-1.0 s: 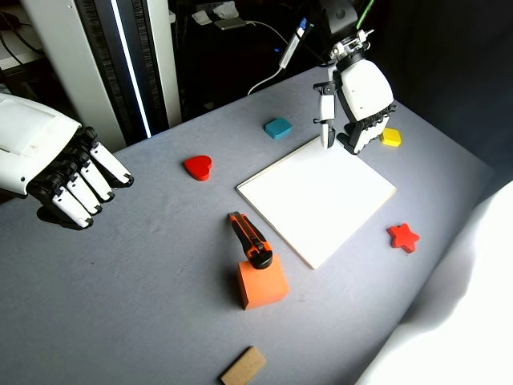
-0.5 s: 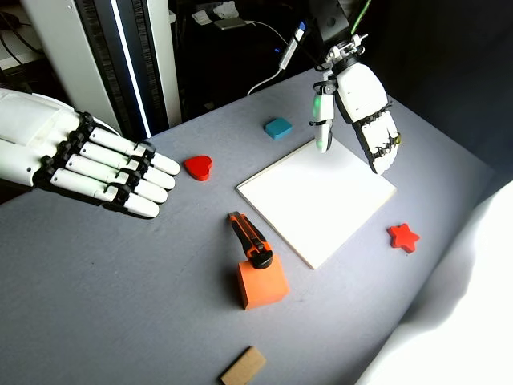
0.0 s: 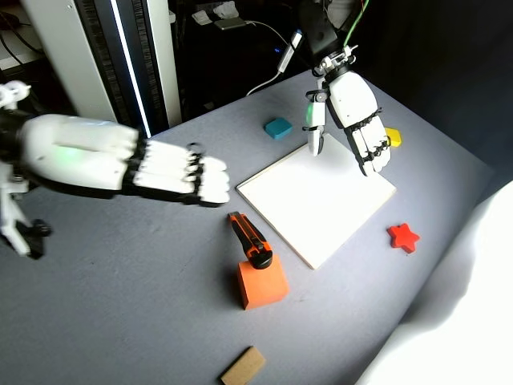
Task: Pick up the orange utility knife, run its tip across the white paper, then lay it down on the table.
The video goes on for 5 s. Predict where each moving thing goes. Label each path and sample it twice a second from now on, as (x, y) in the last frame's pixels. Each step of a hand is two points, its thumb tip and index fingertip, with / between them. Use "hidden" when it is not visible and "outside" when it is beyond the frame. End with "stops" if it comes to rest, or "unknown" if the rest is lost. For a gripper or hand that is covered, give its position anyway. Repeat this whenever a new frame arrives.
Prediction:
orange and black utility knife: (251, 241) (251, 241) (251, 241) (251, 241) (251, 241) (251, 241) (246, 241) (250, 232) (263, 217) hidden hidden
orange cube: (263, 282) (263, 282) (263, 282) (263, 282) (263, 282) (263, 282) (250, 291) (237, 300) (228, 304) stops
left robot hand: (140, 178)/(223, 166) (187, 208)/(275, 170) (206, 223)/(282, 192) (218, 235)/(289, 206) (227, 245)/(294, 218) (232, 251)/(294, 225) (233, 251)/(274, 230) (243, 246)/(270, 225) (261, 238)/(285, 213) (292, 237)/(311, 207) (300, 221)/(320, 197)
right robot hand: (315, 154)/(367, 175) (313, 155)/(368, 175) (310, 157)/(363, 177) (313, 160)/(363, 179) (314, 163)/(363, 181) (312, 164)/(361, 183) (311, 165)/(360, 184) (312, 166)/(361, 185) (313, 166)/(362, 185) (318, 168)/(368, 185) (352, 166)/(402, 176)

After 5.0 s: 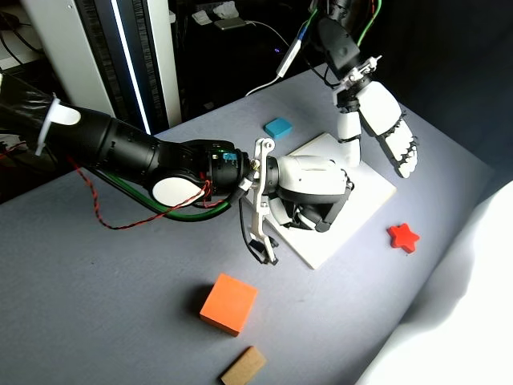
orange and black utility knife: hidden hidden hidden hidden hidden hidden (230, 215) (227, 223) (226, 231) stops
left robot hand: (300, 221)/(320, 197) (299, 209)/(319, 188) (295, 214)/(313, 192) (284, 226)/(305, 202) (271, 245)/(293, 219) (258, 231)/(281, 208) (233, 230)/(258, 211) (214, 239)/(239, 220) (209, 240)/(244, 221) (206, 230)/(263, 215) (192, 216)/(244, 206)
right robot hand: (352, 166)/(402, 176) (364, 167)/(416, 177) (369, 168)/(421, 177) (370, 168)/(422, 177) (370, 168)/(423, 178) (354, 175)/(405, 192) (317, 179)/(365, 204) (295, 178)/(343, 207) (295, 178)/(343, 207) (296, 177)/(343, 206) (297, 178)/(340, 203)

